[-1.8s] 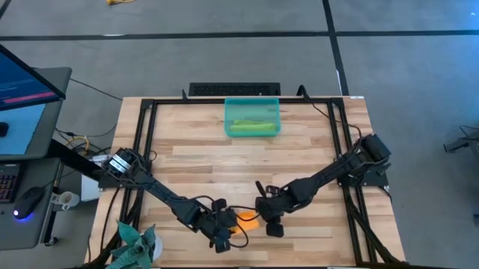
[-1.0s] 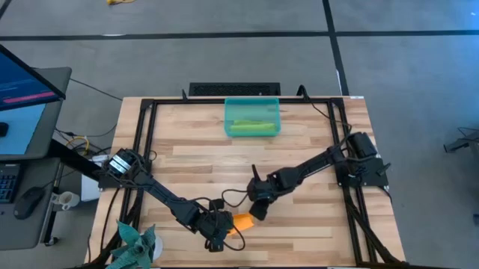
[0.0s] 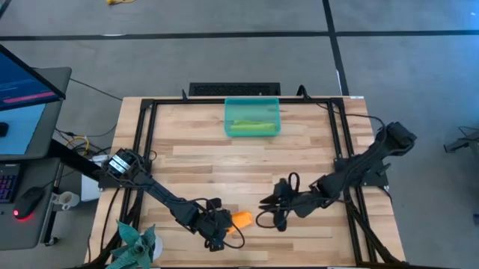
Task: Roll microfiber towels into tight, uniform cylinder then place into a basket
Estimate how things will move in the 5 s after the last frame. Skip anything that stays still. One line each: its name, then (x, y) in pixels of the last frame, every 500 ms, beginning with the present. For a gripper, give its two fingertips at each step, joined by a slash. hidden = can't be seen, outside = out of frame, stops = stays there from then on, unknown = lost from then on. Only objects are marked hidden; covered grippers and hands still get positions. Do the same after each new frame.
orange microfiber towel: (237, 223) (237, 219) (237, 215) (236, 213) stops
robot's left gripper: (226, 223)/(226, 230) (228, 218)/(228, 225) (228, 214)/(229, 222) (229, 212)/(229, 219) (229, 211)/(229, 218) (227, 208)/(228, 217) (230, 206)/(231, 217) (236, 208)/(238, 219) (229, 199)/(232, 209) (225, 200)/(227, 211) (220, 204)/(224, 215)
robot's right gripper: (259, 207)/(260, 201) (242, 220)/(242, 219) (242, 218)/(242, 217) (245, 212)/(245, 212) stops

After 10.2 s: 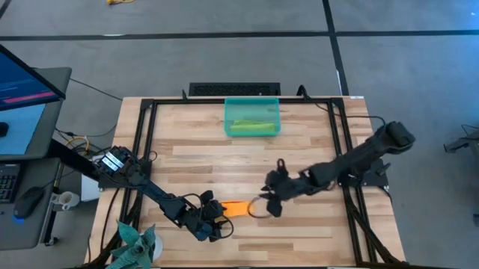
robot's right gripper: (259, 196)/(261, 189) (247, 204)/(249, 197) (238, 208)/(240, 197) (242, 211)/(244, 204) (244, 211)/(244, 211) (242, 214)/(243, 206) (257, 206)/(259, 196) (259, 227)/(261, 217) (255, 232)/(257, 221) (268, 207)/(272, 196) (256, 215)/(259, 205)

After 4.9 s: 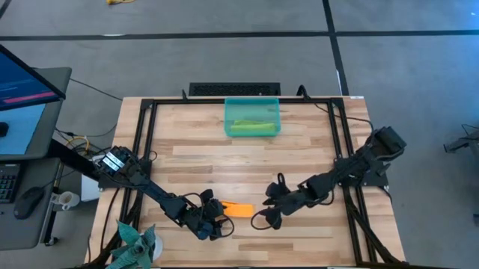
robot's left gripper: (223, 209)/(226, 220) (223, 209)/(226, 220) (223, 209)/(226, 220) (225, 207)/(228, 217) (227, 204)/(230, 214) (217, 198)/(220, 209) (215, 201)/(218, 212) (221, 203)/(221, 217) (224, 203)/(224, 216) (220, 203)/(221, 214) (222, 209)/(222, 209)
robot's right gripper: (259, 213)/(263, 204) (247, 212)/(250, 203) (249, 209)/(254, 201) (248, 210)/(253, 204) (252, 206)/(252, 205) stops

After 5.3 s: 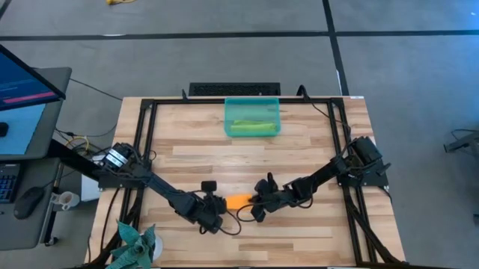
orange microfiber towel: (239, 202) (243, 183) (247, 164) (250, 143) (252, 118) (253, 107) (254, 110) stops
robot's left gripper: (222, 202)/(222, 202) (225, 186)/(225, 187) (231, 165)/(231, 165) (239, 141)/(239, 141) (243, 115)/(243, 116) (239, 105)/(239, 106) (237, 109)/(237, 109) (236, 107)/(237, 110) (238, 99)/(239, 104) (237, 103)/(238, 107) (236, 105)/(237, 108)
robot's right gripper: (250, 199)/(251, 199) (252, 183)/(252, 183) (255, 162)/(255, 162) (259, 143)/(259, 143) (262, 121)/(263, 120) (263, 107)/(263, 107) (265, 111)/(265, 110) (267, 111)/(267, 111) (268, 112)/(269, 111) (268, 115)/(273, 109) (267, 120)/(272, 112)

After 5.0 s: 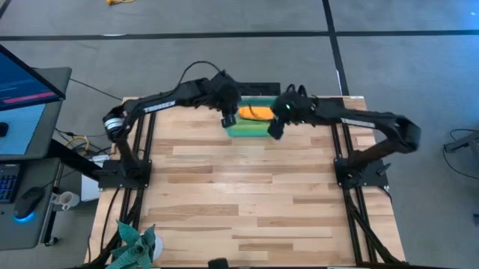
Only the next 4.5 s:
robot's left gripper: (236, 105)/(237, 108) (222, 132)/(222, 133) (199, 161)/(199, 161) (183, 168)/(183, 168) (181, 171)/(181, 171) stops
robot's right gripper: (267, 120)/(272, 112) (274, 149)/(276, 138) (281, 164)/(280, 151) (294, 156)/(294, 144) (291, 165)/(290, 153) (293, 172)/(292, 161) (292, 163)/(293, 153) stops

